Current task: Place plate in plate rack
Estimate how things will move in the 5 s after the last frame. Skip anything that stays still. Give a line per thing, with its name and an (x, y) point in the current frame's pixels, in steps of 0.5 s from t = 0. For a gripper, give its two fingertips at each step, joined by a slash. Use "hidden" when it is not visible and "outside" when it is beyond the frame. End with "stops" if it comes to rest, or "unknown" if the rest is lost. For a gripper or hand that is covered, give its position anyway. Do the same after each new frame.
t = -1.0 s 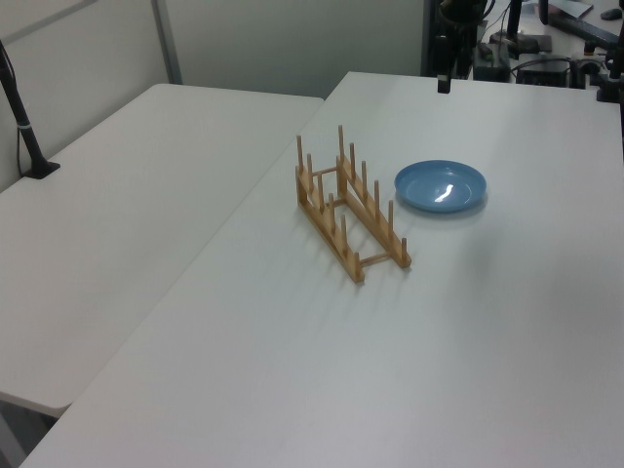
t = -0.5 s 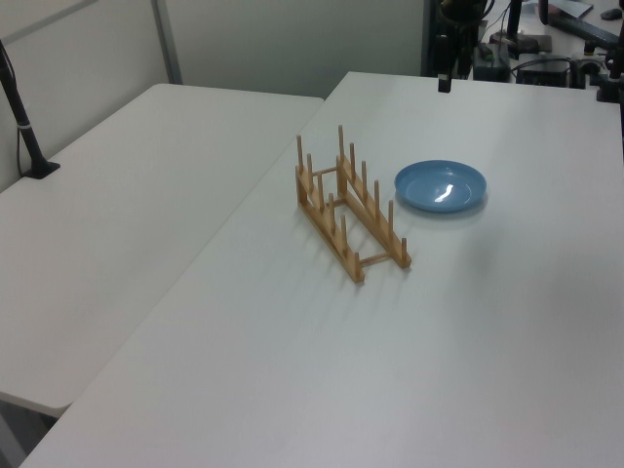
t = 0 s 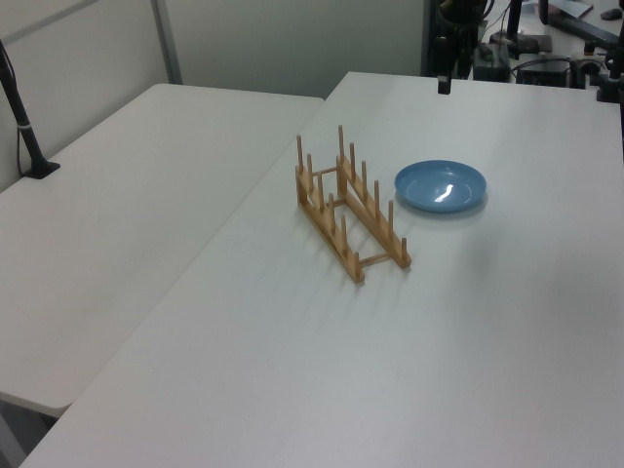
gripper: (462, 77)/(444, 93) (462, 78)/(444, 94) (463, 77)/(445, 93) (463, 77)/(445, 93) (462, 82)/(445, 98) (470, 84)/(455, 100) (468, 111)/(457, 122) (455, 140)/(445, 151) (445, 158)/(439, 167) (442, 162)/(437, 168) (440, 165)/(438, 167)

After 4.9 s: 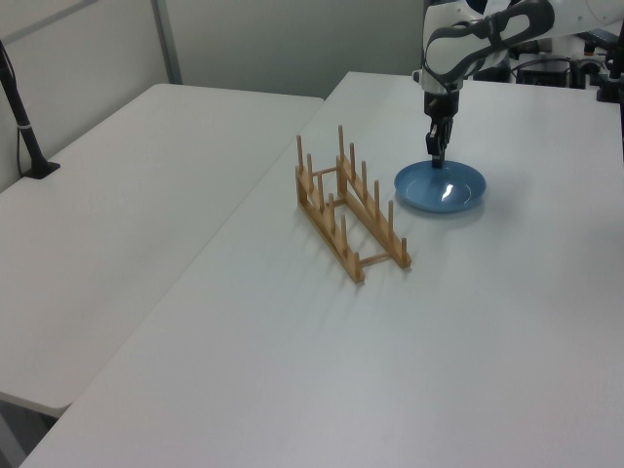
blue plate: (440, 186) (425, 185) (425, 160) (409, 70) (379, 49) (342, 86) (326, 120) (329, 135) (334, 147) (335, 154) (335, 154)
gripper: (440, 164)/(438, 167) (437, 164)/(436, 165) (435, 140)/(435, 141) (423, 40)/(423, 41) outside/(395, 0) (360, 42)/(359, 44) (343, 74)/(342, 76) (340, 82)/(339, 85) (349, 91)/(344, 111) (355, 86)/(332, 119) (382, 118)/(354, 135)

